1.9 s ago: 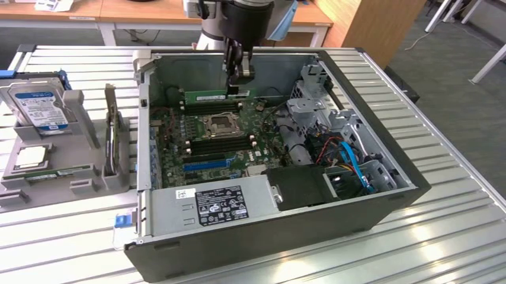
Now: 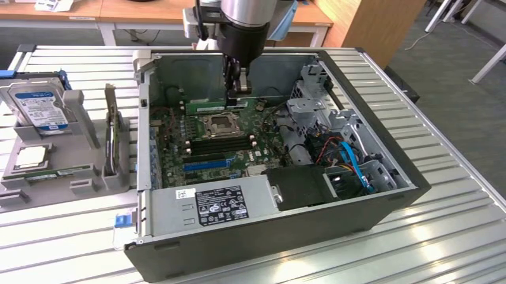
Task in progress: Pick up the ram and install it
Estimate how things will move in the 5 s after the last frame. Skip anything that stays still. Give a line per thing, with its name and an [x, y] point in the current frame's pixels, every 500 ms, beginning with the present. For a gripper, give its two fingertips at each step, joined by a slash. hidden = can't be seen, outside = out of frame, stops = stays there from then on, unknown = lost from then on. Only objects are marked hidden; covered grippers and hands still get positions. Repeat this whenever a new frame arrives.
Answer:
green RAM stick: [217, 106] [217, 108] [217, 109] [217, 110] [217, 111] [217, 112] [217, 113] [216, 114] [216, 115] stops
gripper: [229, 103]/[229, 104] [229, 105]/[229, 105] [228, 106]/[229, 107] [228, 107]/[229, 108] [228, 108]/[228, 109] [228, 109]/[228, 109] [228, 109]/[228, 110] [228, 111]/[228, 111] [228, 112]/[228, 112] stops

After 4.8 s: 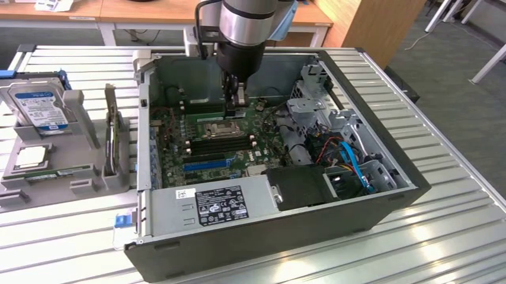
green RAM stick: [215, 118] [215, 119] [214, 121] [214, 122] [214, 123] [214, 124] [215, 124] [216, 125] stops
gripper: [228, 114]/[228, 115] [227, 116]/[227, 117] [227, 118]/[227, 119] [227, 120]/[227, 120] [227, 121]/[227, 122] [227, 122]/[227, 123] [227, 122]/[227, 123] [229, 122]/[229, 122] [229, 122]/[229, 123] stops

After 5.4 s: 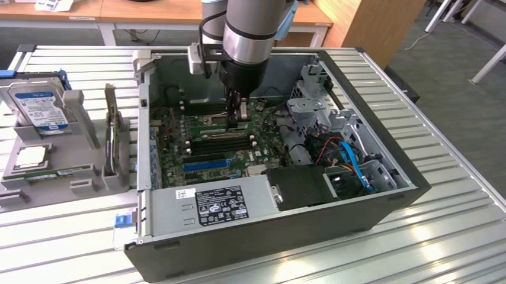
green RAM stick: [218, 129] [218, 131] [218, 132] [219, 133] [219, 133] [219, 134] [219, 135] [220, 135] stops
gripper: [230, 126]/[230, 127] [230, 127]/[230, 128] [230, 129]/[230, 130] [229, 130]/[230, 131] [230, 130]/[230, 131] [230, 130]/[230, 131] [230, 131]/[231, 132] [231, 132]/[231, 133] [231, 133]/[231, 134] [230, 135]/[231, 135] [230, 137]/[230, 138]

